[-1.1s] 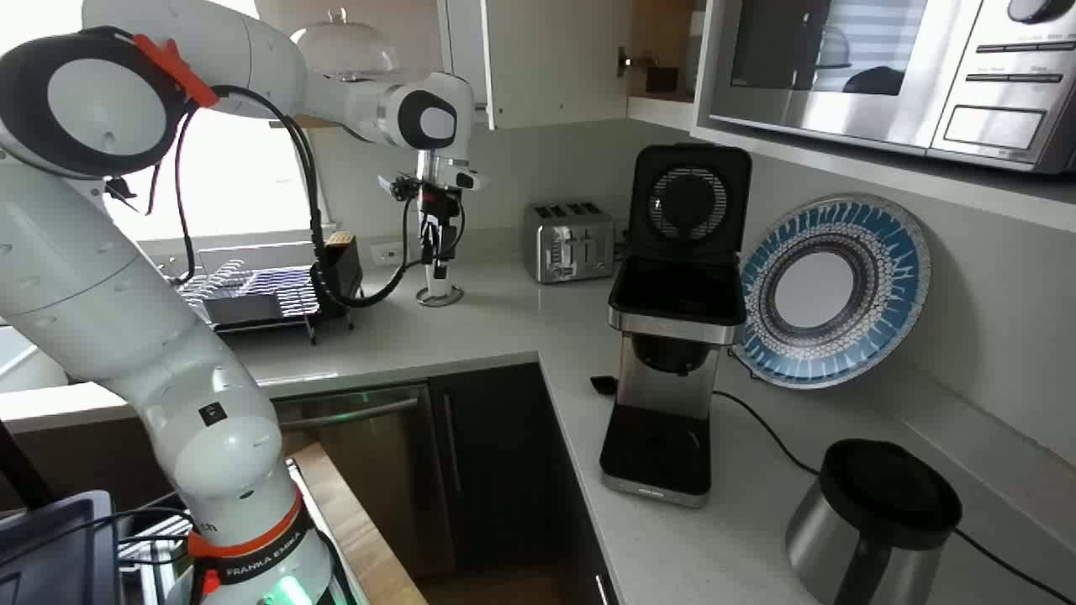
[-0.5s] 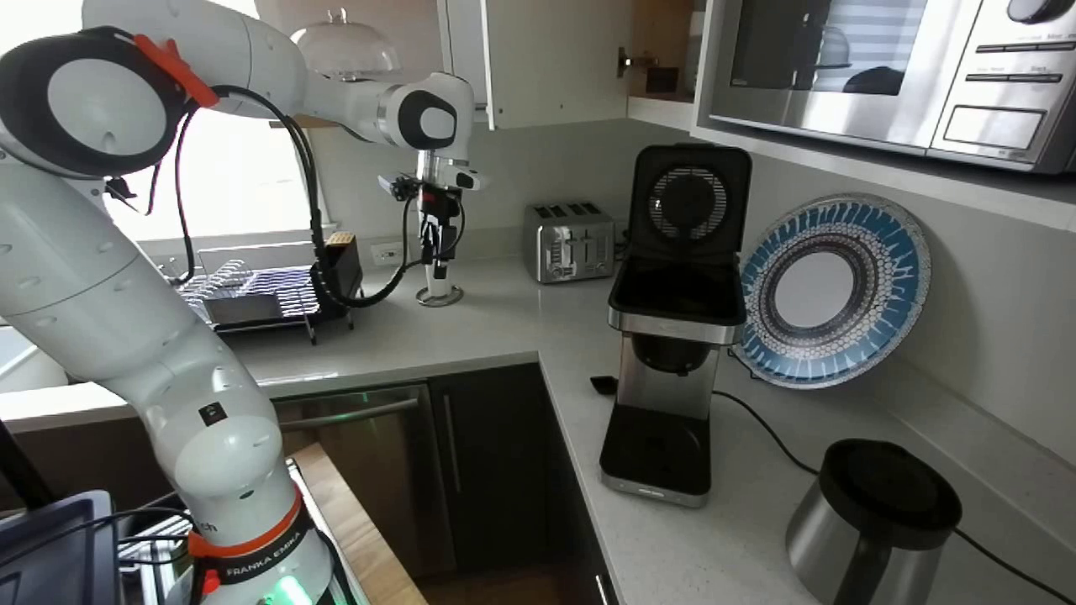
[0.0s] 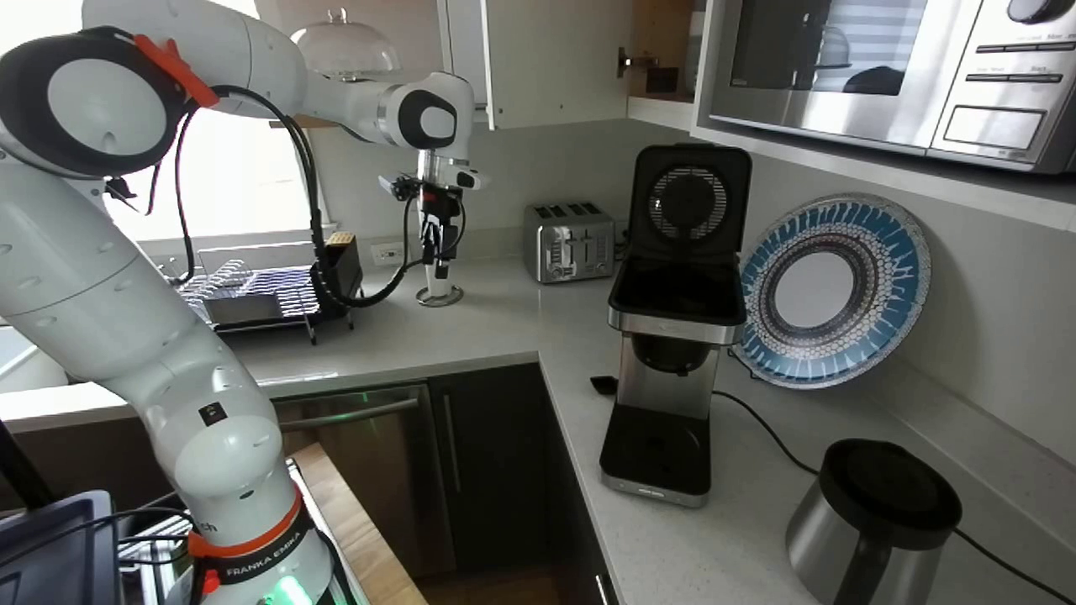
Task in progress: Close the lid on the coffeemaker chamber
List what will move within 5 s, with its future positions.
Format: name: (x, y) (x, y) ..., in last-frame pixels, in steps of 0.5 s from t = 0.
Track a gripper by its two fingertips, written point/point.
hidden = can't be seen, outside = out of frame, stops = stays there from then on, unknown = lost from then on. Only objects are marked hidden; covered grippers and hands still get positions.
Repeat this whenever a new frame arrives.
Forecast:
black coffeemaker lid: (689, 202) (689, 202) (689, 202) (689, 202) (689, 202) (689, 202) (689, 202) (689, 202) (689, 201) (689, 206) (685, 233)
gripper: (443, 279)/(430, 266) (495, 259)/(476, 264) (552, 224)/(526, 243) (583, 209)/(550, 236) (584, 207)/(551, 233) (622, 177)/(587, 209) (644, 177)/(627, 192) (644, 171)/(643, 171) (646, 162)/(646, 162) stops

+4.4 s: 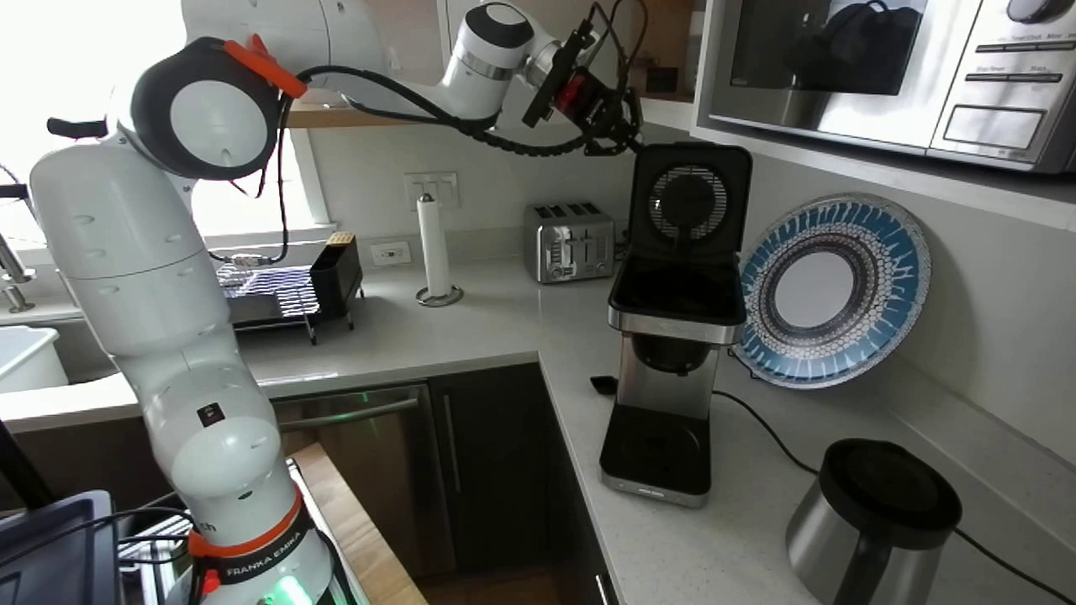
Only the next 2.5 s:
black coffeemaker lid: (689, 200) (686, 228) (682, 255) (679, 277) stops
gripper: (652, 155)/(652, 156) (647, 155)/(646, 156) (642, 165)/(641, 166) (629, 200)/(627, 201) (599, 213)/(576, 226) (563, 175)/(536, 192)

